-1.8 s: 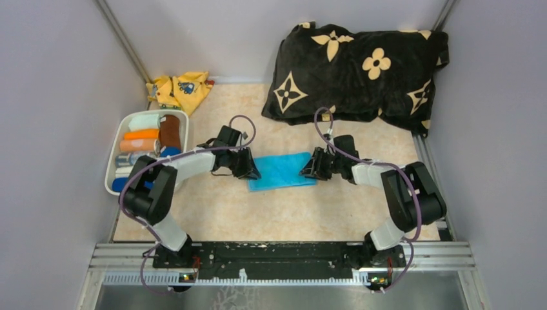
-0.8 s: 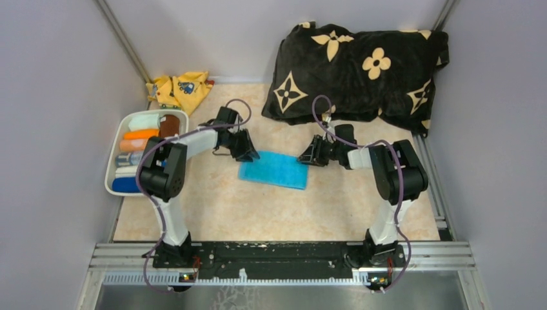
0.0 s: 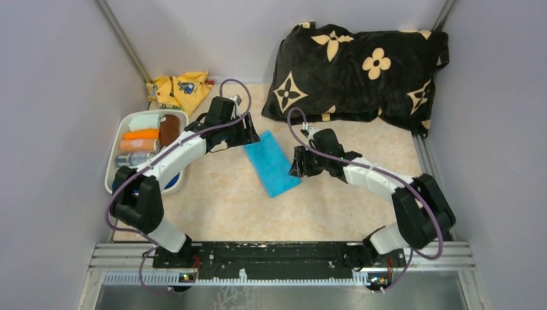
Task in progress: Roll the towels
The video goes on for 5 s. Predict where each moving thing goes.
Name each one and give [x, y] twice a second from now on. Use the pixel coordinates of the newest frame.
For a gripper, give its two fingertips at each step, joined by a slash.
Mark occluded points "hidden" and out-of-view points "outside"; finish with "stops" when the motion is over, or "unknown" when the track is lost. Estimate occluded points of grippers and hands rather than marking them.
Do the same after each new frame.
light blue towel: [272, 164] [275, 164] [277, 163] [277, 163] [276, 162] [276, 165] [276, 169] [276, 168] [277, 167] [278, 169] [281, 170]
robot's left gripper: [247, 143]/[260, 140] [256, 154]/[268, 151] [256, 141]/[270, 140] [225, 170]/[239, 163] [227, 185]/[240, 176] [239, 185]/[250, 174] [247, 190]/[256, 182] [248, 183]/[248, 183] [234, 179]/[244, 172] [235, 187]/[246, 179] [246, 185]/[251, 182]
robot's right gripper: [290, 172]/[299, 170] [280, 185]/[290, 183] [282, 189]/[293, 182] [270, 194]/[276, 184] [270, 194]/[274, 187] [273, 191]/[273, 191] [268, 196]/[268, 196] [266, 198]/[266, 198] [266, 193]/[266, 193] [272, 193]/[272, 193] [273, 194]/[273, 194]

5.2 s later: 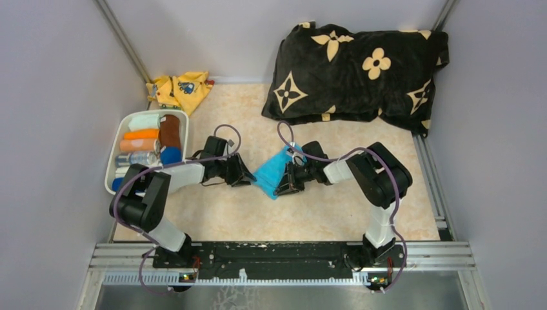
light blue towel: [282, 170] [283, 169] [284, 169] [286, 169] [286, 169] [286, 169] [283, 170] [271, 177] stops
robot's left gripper: [251, 183]/[255, 180] [250, 181]/[258, 175] [258, 176]/[264, 170] [262, 174]/[265, 171] [262, 174]/[264, 171] [262, 174]/[264, 171] [261, 174]/[265, 170] [231, 174]/[242, 164] [233, 188]/[244, 178] [248, 182]/[255, 176] [241, 184]/[248, 180]
robot's right gripper: [274, 193]/[275, 194] [277, 193]/[278, 193] [277, 193]/[277, 193] [277, 192]/[279, 192] [266, 185]/[272, 181] [271, 191]/[278, 185] [272, 192]/[277, 187] [264, 198]/[264, 198] stops

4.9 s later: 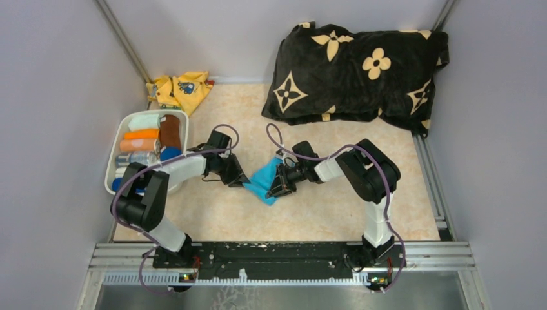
robot's left gripper: [245, 184]/[248, 182] [232, 191]/[243, 182] [245, 193]/[254, 186] [252, 188]/[259, 183] [253, 187]/[260, 182] [253, 187]/[260, 181] [253, 187]/[261, 181] [239, 185]/[251, 174] [241, 191]/[251, 182] [252, 190]/[261, 183] [255, 189]/[263, 182]
robot's right gripper: [267, 197]/[267, 197] [267, 196]/[267, 196] [267, 196]/[267, 196] [267, 192]/[272, 194] [265, 189]/[273, 184] [264, 196]/[270, 189] [267, 195]/[273, 188] [266, 192]/[267, 191] [266, 197]/[266, 197] [266, 196]/[268, 197] [274, 187]/[283, 184]

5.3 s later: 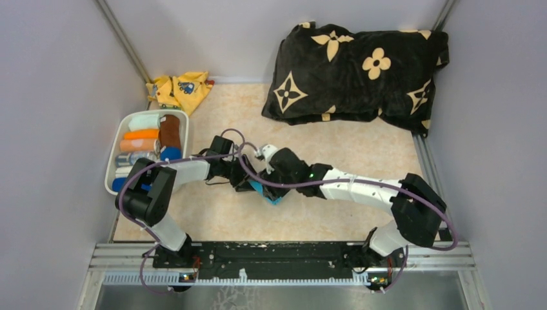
light blue towel: [270, 183] [270, 182] [267, 183] [263, 187] [263, 189] [265, 189] [263, 189] [262, 188] [261, 187] [260, 190] [258, 184]
robot's left gripper: [255, 189]/[263, 182] [256, 189]/[264, 182] [252, 188]/[261, 178] [232, 190]/[244, 178] [245, 196]/[254, 188] [250, 193]/[258, 186] [250, 192]/[258, 185] [250, 191]/[261, 182] [241, 193]/[251, 180] [255, 194]/[262, 184] [262, 189]/[264, 186]
robot's right gripper: [264, 193]/[272, 185] [266, 198]/[273, 190] [270, 192]/[273, 189] [259, 197]/[262, 196] [261, 197]/[263, 198] [267, 190]/[275, 186] [263, 200]/[269, 190] [269, 196]/[272, 191] [263, 193]/[266, 191] stops

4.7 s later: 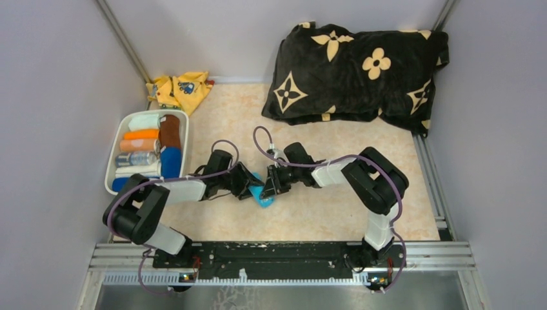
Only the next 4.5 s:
light blue towel: [261, 190] [256, 179] [197, 139] [168, 127] [151, 127] [140, 127] [141, 130] [142, 132] [142, 132] hidden
robot's left gripper: [259, 193]/[265, 185] [257, 180]/[259, 178] [204, 138]/[205, 134] [153, 123]/[154, 119] [143, 122]/[143, 118] [140, 129]/[141, 124] [141, 136]/[143, 125] [142, 140]/[144, 123] [137, 153]/[139, 131] [159, 134]/[177, 121]
robot's right gripper: [261, 197]/[263, 197] [263, 191]/[271, 189] [280, 174]/[296, 168] [286, 179]/[304, 169] [286, 180]/[304, 171] [286, 180]/[304, 171] [286, 181]/[303, 171] [286, 179]/[303, 170] [291, 175]/[311, 166] [332, 149]/[358, 152]

